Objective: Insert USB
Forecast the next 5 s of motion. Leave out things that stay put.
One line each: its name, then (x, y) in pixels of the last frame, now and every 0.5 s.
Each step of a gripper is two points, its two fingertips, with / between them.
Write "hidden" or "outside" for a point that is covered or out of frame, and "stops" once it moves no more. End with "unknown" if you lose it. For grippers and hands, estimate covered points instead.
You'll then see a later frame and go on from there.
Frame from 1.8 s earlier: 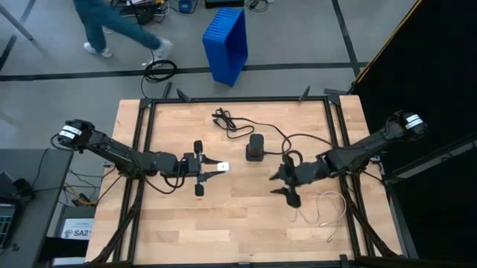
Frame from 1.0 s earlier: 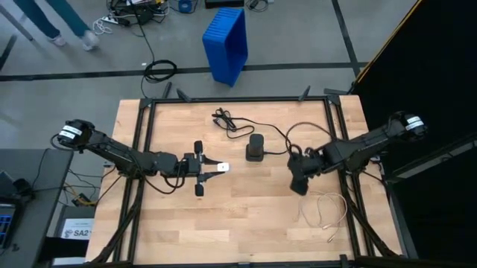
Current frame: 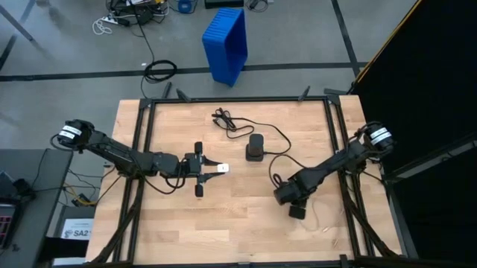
pale pink USB cable: (323, 212) (288, 202) (259, 194) (259, 194) (259, 194) (259, 197) (259, 199) stops
robot's right gripper: (296, 200)/(296, 197) (257, 187)/(258, 185) (287, 195)/(288, 193) (286, 211)/(293, 204) (291, 208)/(296, 203) (291, 201)/(291, 201) (284, 178)/(284, 178) (293, 188)/(295, 185) (293, 197)/(298, 191) (294, 193)/(295, 192) (285, 179)/(285, 179)

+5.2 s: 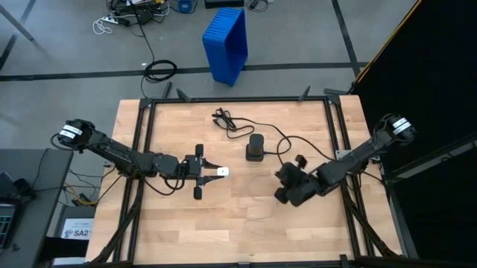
white USB charger: (223, 171) (223, 172) (225, 176) (233, 179) (234, 178) (235, 177) (253, 174) (277, 174) hidden hidden hidden
robot's left gripper: (224, 169)/(224, 175) (224, 170)/(224, 175) (227, 174)/(226, 179) (235, 177)/(234, 182) (236, 175)/(235, 180) (236, 176)/(235, 181) (235, 170)/(235, 181) (234, 166)/(235, 176) (234, 166)/(235, 175) (233, 168)/(234, 178) (243, 169)/(244, 178)
robot's right gripper: (275, 174)/(275, 174) (258, 171)/(258, 171) (237, 181)/(238, 174) (233, 184)/(234, 173) (233, 186)/(233, 175) (232, 181)/(232, 176) (254, 175)/(255, 170) (281, 183)/(283, 179) (285, 189)/(286, 185) (283, 187)/(286, 180) (280, 183)/(282, 178)

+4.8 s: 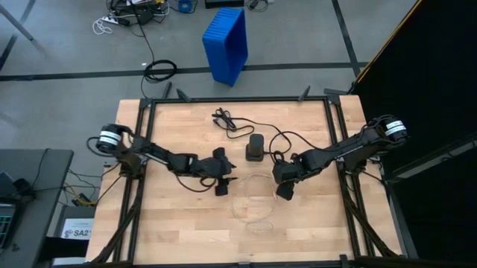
pale pink USB cable: (253, 203) (253, 203) (255, 205) (256, 206) (256, 205) (250, 194) (240, 181) (226, 176) stops
robot's left gripper: (237, 168)/(238, 177) (250, 169)/(250, 178) (255, 169)/(255, 178) (255, 172)/(255, 181) (253, 179)/(253, 180) (239, 166)/(239, 166) (220, 159)/(220, 159) (209, 159)/(209, 159) stops
robot's right gripper: (281, 183)/(284, 177) (279, 183)/(281, 177) (277, 182)/(279, 177) (277, 181)/(278, 176) (275, 181)/(277, 176) (271, 182)/(272, 177) (254, 178)/(255, 173) (236, 168)/(237, 161) (230, 165)/(231, 156) (229, 166)/(230, 161) (230, 164)/(230, 163)

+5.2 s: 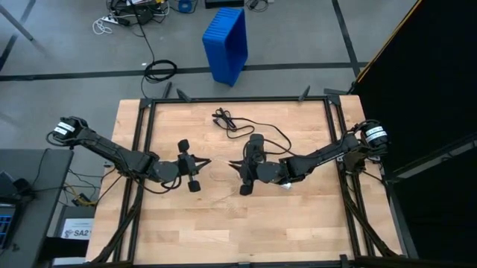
pale pink USB cable: (224, 177) (221, 174) (211, 166) (202, 162) (192, 175) (186, 186) (186, 189) (189, 187) (192, 186) (194, 184) (196, 182)
robot's left gripper: (211, 160)/(211, 160) (209, 160)/(210, 165) (221, 157)/(223, 165) (190, 129)/(195, 135) (198, 145)/(200, 153) (202, 150)/(204, 161) (213, 161)/(213, 171) (225, 153)/(226, 163) (221, 152)/(221, 163) (226, 154)/(226, 164) (228, 156)/(228, 164)
robot's right gripper: (230, 163)/(230, 162) (231, 155)/(231, 155) (225, 154)/(225, 154) (225, 160)/(225, 160) (226, 158)/(226, 158) (224, 157)/(224, 157) (224, 154)/(224, 154) (224, 158)/(224, 158) stops

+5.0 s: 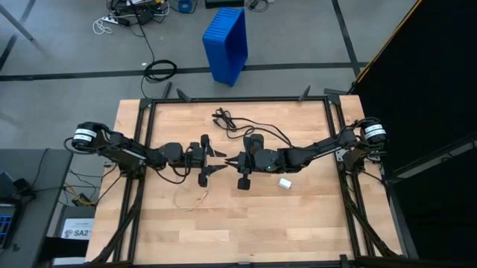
white USB charger: (285, 183) (285, 183) (285, 183) (285, 183) (285, 183) hidden hidden hidden (254, 190) (250, 186) (249, 186)
pale pink USB cable: (196, 182) (197, 182) (197, 182) (197, 182) (197, 182) (197, 182) (197, 182) (197, 182) (200, 179) (208, 172) (212, 172)
robot's left gripper: (228, 156)/(228, 164) (228, 158)/(228, 162) (228, 162)/(228, 162) (228, 162)/(228, 162) (228, 162)/(228, 162) (228, 163)/(228, 163) (228, 163)/(228, 163) (228, 163)/(228, 163) (225, 178)/(225, 178) (235, 184)/(235, 184) (236, 185)/(236, 185)
robot's right gripper: (225, 161)/(225, 161) (226, 161)/(226, 161) (227, 162)/(227, 162) (235, 164)/(237, 157) (266, 177)/(270, 167) (282, 187)/(288, 176) (282, 188)/(287, 179) (282, 186)/(284, 182) (252, 194)/(251, 190) (250, 190)/(249, 186) (251, 190)/(249, 187)

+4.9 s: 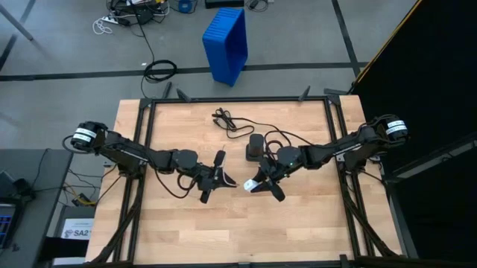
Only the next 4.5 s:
white USB charger: (250, 185) (243, 193) (239, 191) (238, 193) (238, 195) (237, 194) (236, 191) (236, 186) (235, 181) (233, 175)
robot's left gripper: (236, 185)/(236, 185) (235, 187)/(235, 187) (232, 192)/(232, 192) (231, 193)/(231, 193) (231, 194)/(231, 194) (231, 194)/(231, 194) (231, 193)/(231, 193) (234, 186)/(233, 188) (236, 171)/(234, 179) (233, 166)/(232, 176)
robot's right gripper: (251, 190)/(249, 187) (243, 198)/(242, 194) (240, 196)/(238, 193) (239, 197)/(237, 194) (237, 199)/(235, 196) (235, 196)/(233, 192) (232, 192)/(231, 189) (233, 190)/(232, 186) (231, 179)/(231, 175) (230, 175)/(230, 171)

